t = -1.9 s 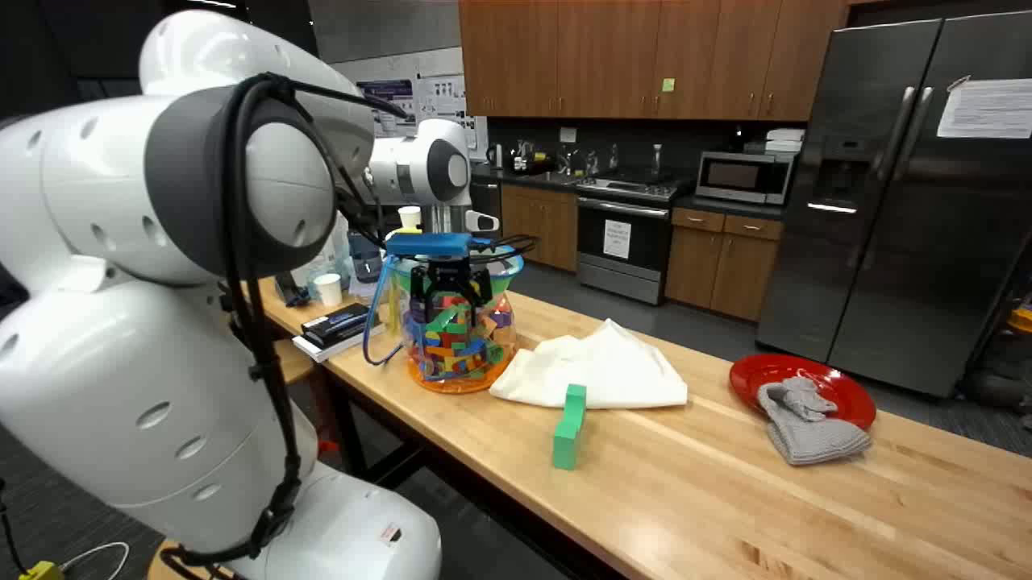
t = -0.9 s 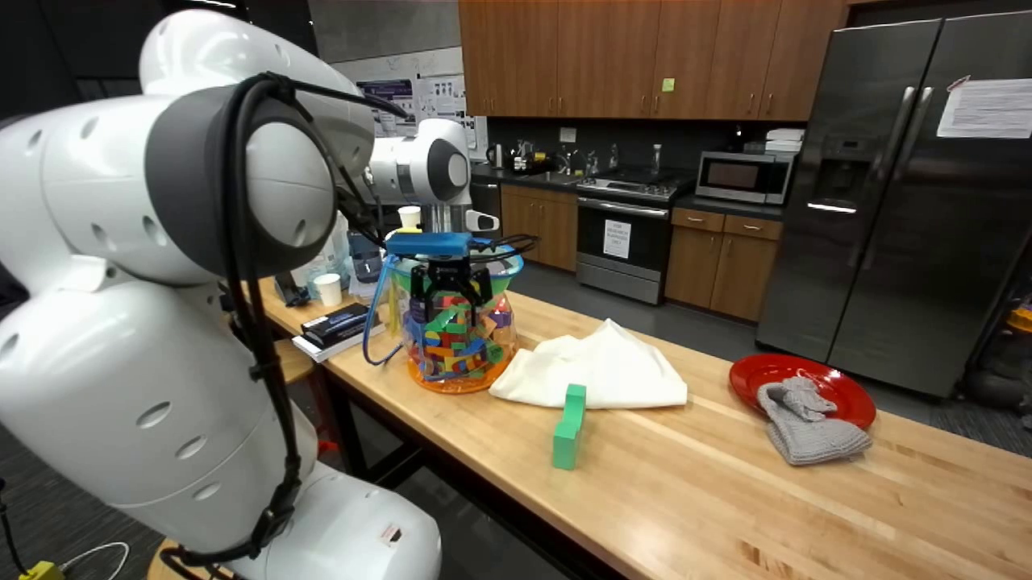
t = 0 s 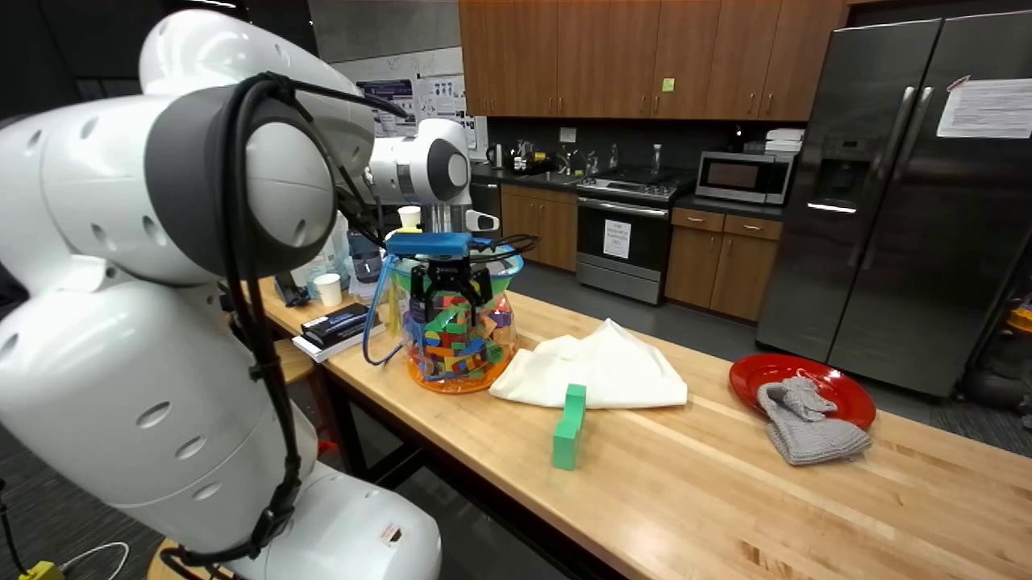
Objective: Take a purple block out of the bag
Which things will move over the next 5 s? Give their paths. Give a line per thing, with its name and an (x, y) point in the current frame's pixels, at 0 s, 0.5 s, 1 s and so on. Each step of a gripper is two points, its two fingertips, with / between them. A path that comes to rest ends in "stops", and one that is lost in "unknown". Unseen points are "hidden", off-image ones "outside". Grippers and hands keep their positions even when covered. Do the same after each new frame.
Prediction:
gripper: (475, 327)/(433, 323) (475, 327)/(433, 323) (502, 310)/(459, 311) (559, 206)/(516, 221) (536, 172)/(498, 187) (493, 184)/(457, 194) (446, 202)/(410, 209) stops

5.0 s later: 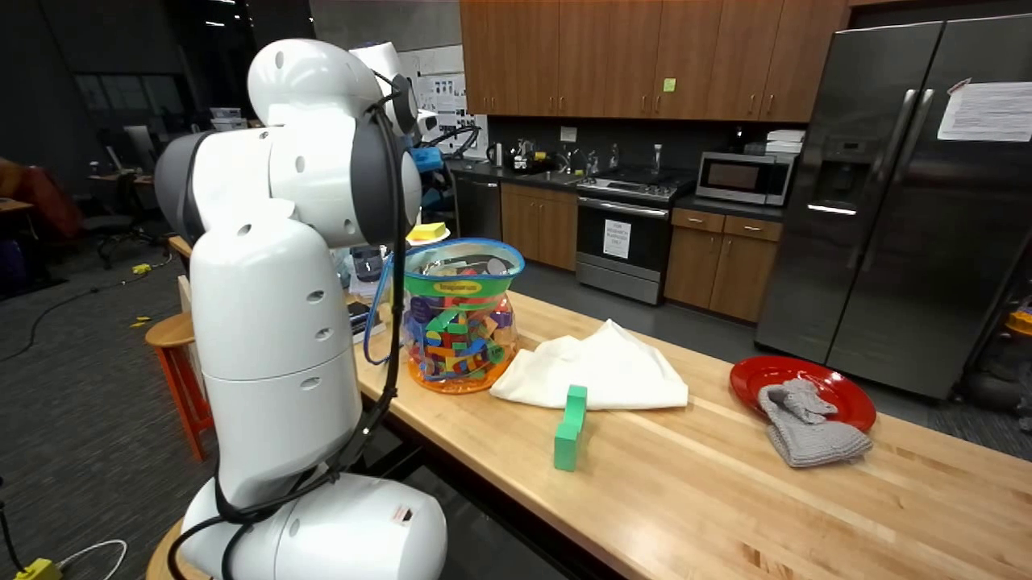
gripper: (444, 205)/(408, 212) (444, 205)/(408, 212) (444, 208)/(408, 215) (446, 222)/(410, 229) (447, 235)/(412, 241) (446, 267)/(410, 270) (455, 289)/(419, 290) (458, 290)/(421, 291) (454, 307)/(417, 308) (448, 318)/(417, 318) (443, 319)/(425, 319)

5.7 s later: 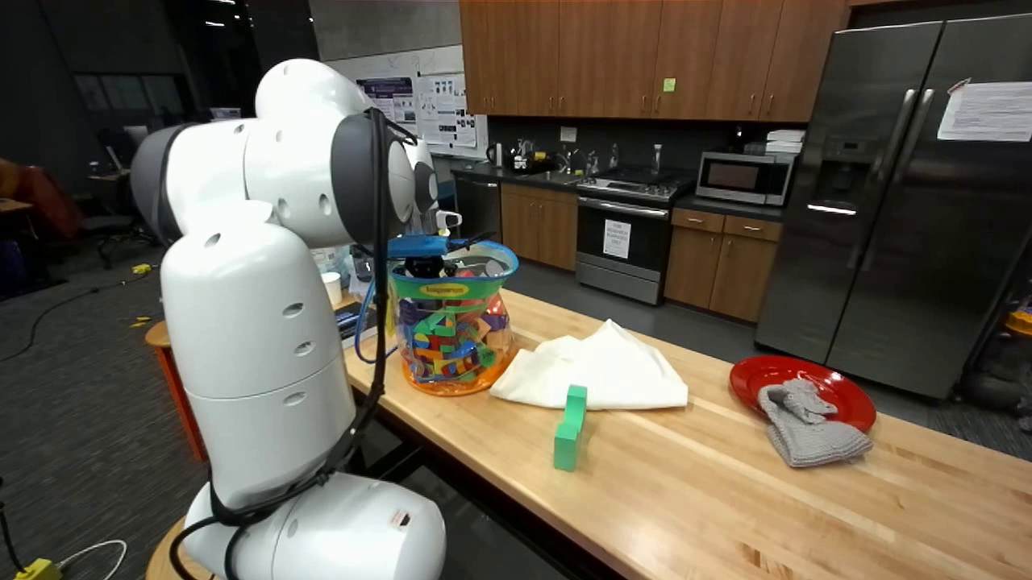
purple block: hidden (424, 271) (431, 257) (444, 248) (459, 241) (480, 244) (499, 260) (513, 293) (518, 317) (527, 329) (538, 337)
gripper: (440, 309)/(424, 310) (441, 290)/(425, 290) (448, 270)/(431, 270) (459, 264)/(442, 264) (477, 258)/(460, 258) (499, 258)/(482, 258) (520, 281)/(502, 280) (535, 312)/(517, 310) (539, 336)/(521, 333) (545, 347)/(527, 344) (557, 352)/(539, 349)

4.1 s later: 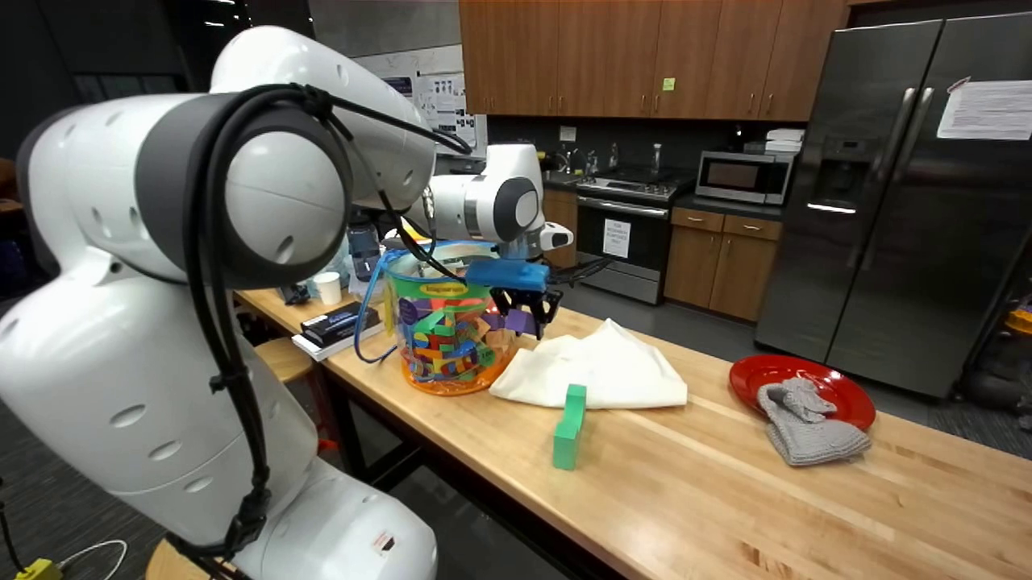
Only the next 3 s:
purple block: (519, 322) (530, 331) (541, 339) (550, 349) (556, 362) (553, 378) (549, 394)
gripper: (540, 339)/(522, 337) (548, 348)/(530, 345) (560, 354)/(542, 351) (566, 363)/(548, 360) (571, 376)/(553, 373) (577, 382)/(554, 378) (580, 381)/(552, 376)

